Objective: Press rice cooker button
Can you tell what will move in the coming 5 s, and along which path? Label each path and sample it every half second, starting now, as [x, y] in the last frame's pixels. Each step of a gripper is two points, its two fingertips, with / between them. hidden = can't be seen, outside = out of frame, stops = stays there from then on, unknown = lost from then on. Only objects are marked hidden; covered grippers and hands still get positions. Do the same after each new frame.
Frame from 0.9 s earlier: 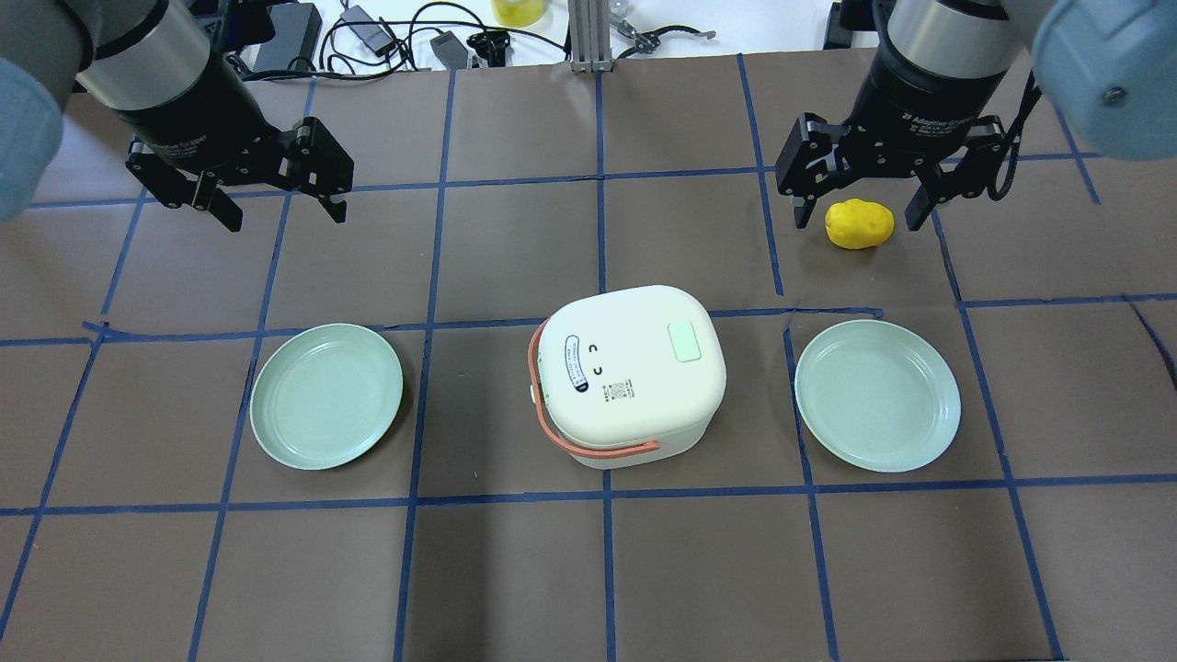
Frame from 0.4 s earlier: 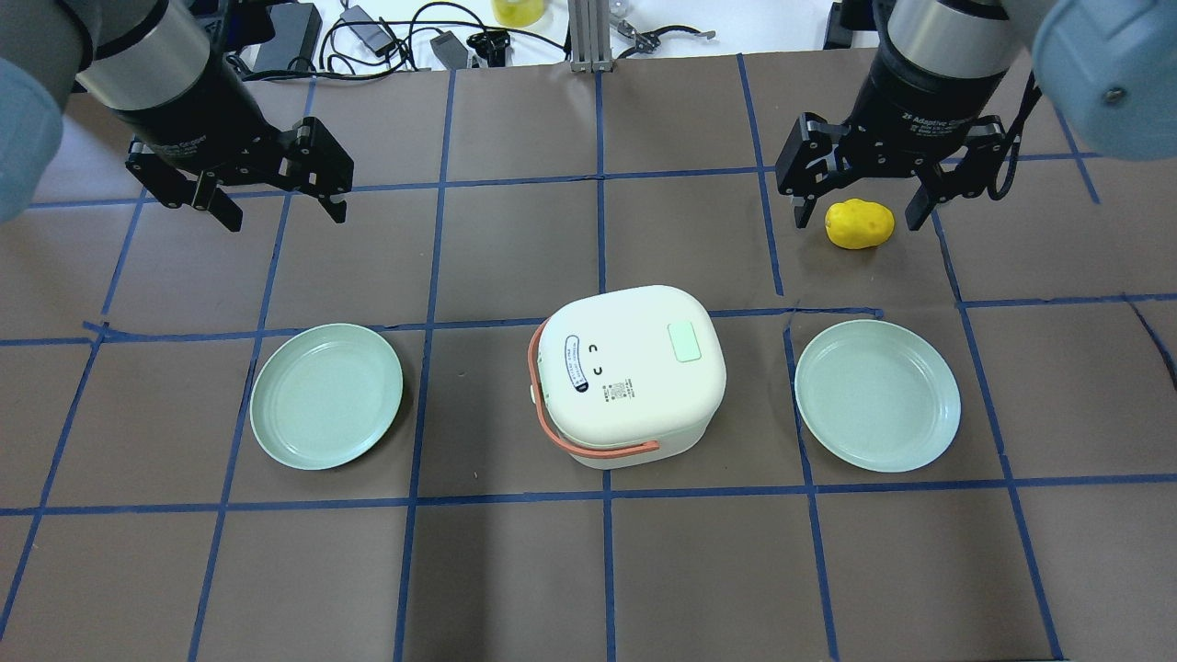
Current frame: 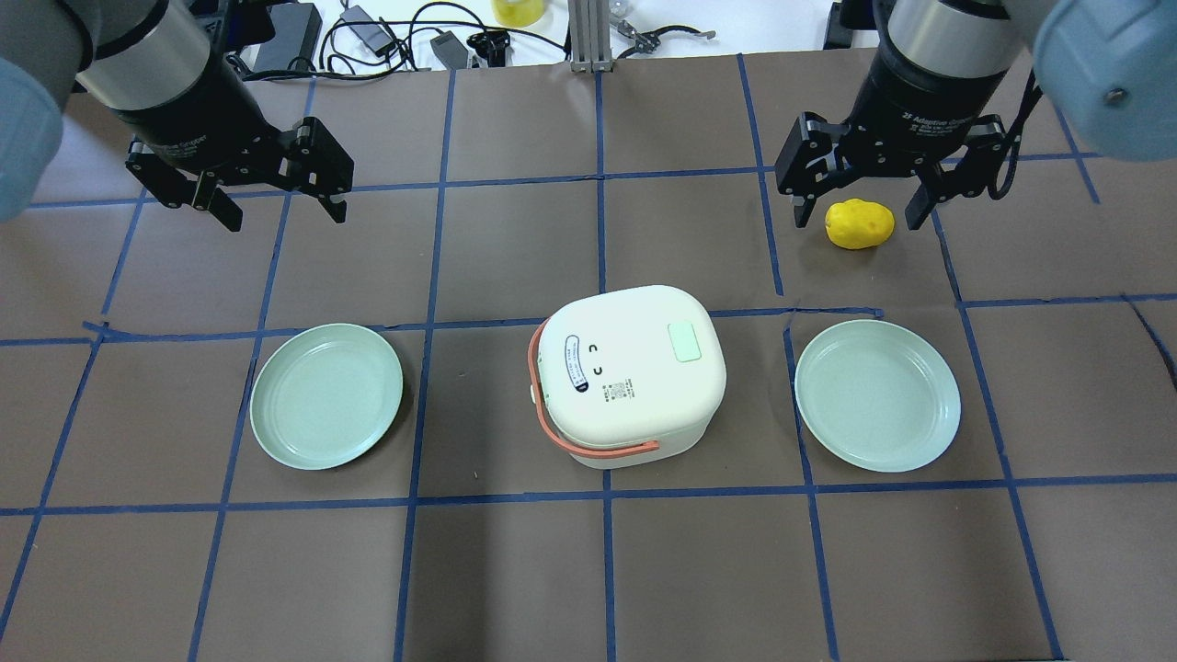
robot's right gripper: [803, 218]/[907, 221] [803, 218]/[906, 221] [800, 219]/[901, 222] [791, 244]/[836, 246] [750, 282]/[750, 282] [720, 309]/[720, 309] [707, 325]/[707, 325] [703, 332]/[703, 332] [687, 335]/[687, 335] stops

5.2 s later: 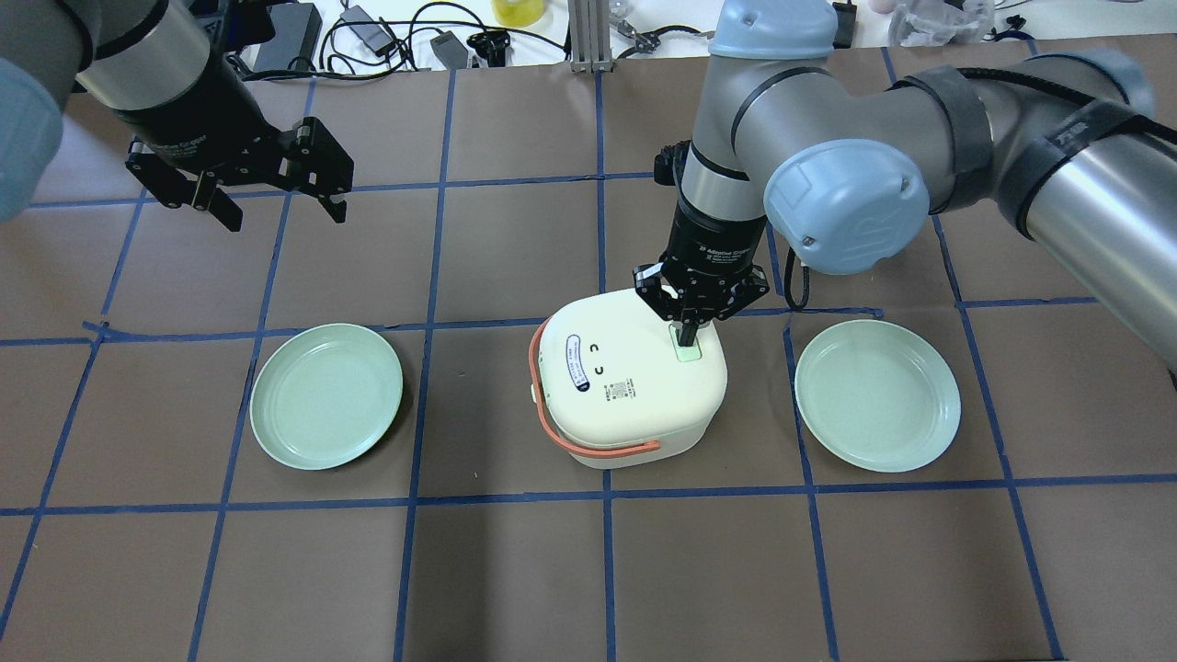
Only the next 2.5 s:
robot's right gripper: [686, 338]/[686, 338] [686, 336]/[686, 336] [692, 294]/[693, 294] [717, 225]/[767, 229] [779, 189]/[882, 192] [814, 182]/[918, 183]

